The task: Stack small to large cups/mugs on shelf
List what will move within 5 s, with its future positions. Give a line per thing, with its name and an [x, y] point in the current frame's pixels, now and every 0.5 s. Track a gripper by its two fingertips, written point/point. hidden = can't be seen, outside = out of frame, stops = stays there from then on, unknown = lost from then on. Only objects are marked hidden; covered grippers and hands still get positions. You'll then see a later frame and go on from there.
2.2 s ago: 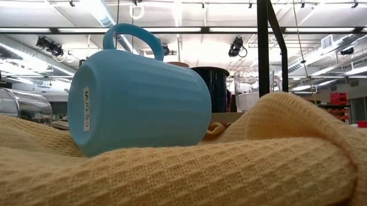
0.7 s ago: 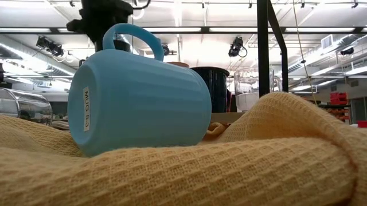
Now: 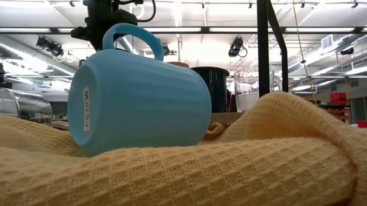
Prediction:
robot's left gripper: [107, 64]/[107, 64] [109, 66]/[109, 66] [112, 70]/[113, 70] [109, 69]/[117, 67] [141, 11]/outside outside outside outside outside stops
robot's right gripper: outside outside outside outside outside outside outside outside outside [222, 50]/[224, 54] [217, 84]/[221, 89]

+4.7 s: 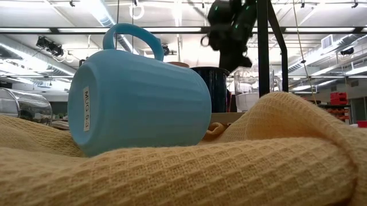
red faceted cup: [218, 95] [218, 95] [218, 95] [218, 95] [218, 95] [217, 95] [219, 95] [216, 81] [197, 46] [179, 10] [167, 17]
robot's right gripper: [220, 70]/[223, 74] [208, 76]/[214, 82] [213, 86]/[220, 92] [216, 94]/[223, 99] [215, 94]/[223, 100] [216, 95]/[221, 98] [217, 97]/[217, 97] [225, 88]/[225, 88] [215, 37]/[215, 37] outside [171, 8]/[171, 8]

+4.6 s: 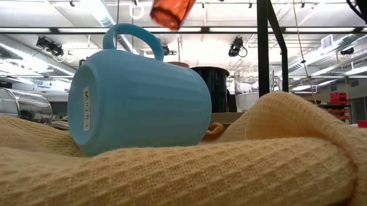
red faceted cup: [175, 3] [165, 21] [156, 38] [149, 46] [150, 55] [151, 64] [147, 71] [147, 76] [149, 78] [150, 79] [148, 81]
robot's right gripper: outside [167, 12]/[167, 12] [159, 37]/[159, 37] [167, 40]/[167, 40] [171, 47]/[171, 47] [170, 56]/[170, 56] [167, 65]/[167, 65] [167, 65]/[167, 65] [170, 67]/[170, 67] [170, 67]/[171, 67] [164, 70]/[164, 70]

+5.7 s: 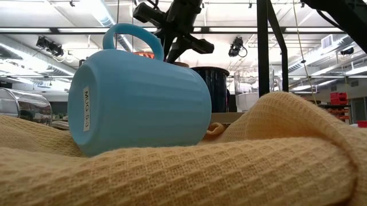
light blue mug: [139, 100] [139, 100] [139, 100] [139, 100] [139, 100] [139, 100] [139, 100] [139, 100] [139, 100] [141, 101] [174, 68]
robot's left gripper: outside outside outside outside outside outside [129, 18]/[148, 2] [122, 29]/[139, 10] [126, 49]/[142, 34] [140, 59]/[145, 55] [163, 30]/[168, 24]
robot's right gripper: [161, 66]/[165, 68] [158, 60]/[167, 64] [153, 26]/[162, 33] outside outside outside outside outside outside outside outside

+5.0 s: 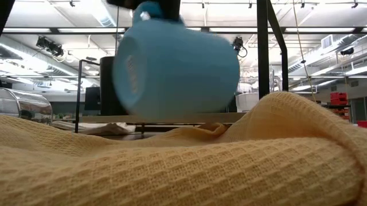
light blue mug: [174, 68] [182, 0] [185, 8] [183, 32] [180, 55] [178, 76] [172, 89] [171, 94] [192, 61] [190, 53] [176, 67]
robot's left gripper: [163, 30]/[168, 24] outside outside [147, 32]/[152, 29] [154, 38]/[159, 35] [147, 63]/[152, 61] [141, 89]/[148, 87] [147, 80]/[149, 79] [149, 75]/[150, 74] [146, 62]/[147, 62] [128, 72]/[129, 72]

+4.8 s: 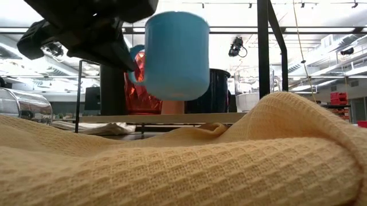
light blue mug: [174, 57] [179, 82] stops
robot's left gripper: [130, 69]/[131, 68] [137, 86]/[138, 86] [137, 85]/[145, 83] [133, 84]/[150, 82] [131, 72]/[146, 69] [130, 51]/[145, 44] [141, 35]/[157, 22] [164, 34]/[176, 26] [182, 36]/[185, 34] [196, 58]/[198, 57] [196, 63]/[198, 63]

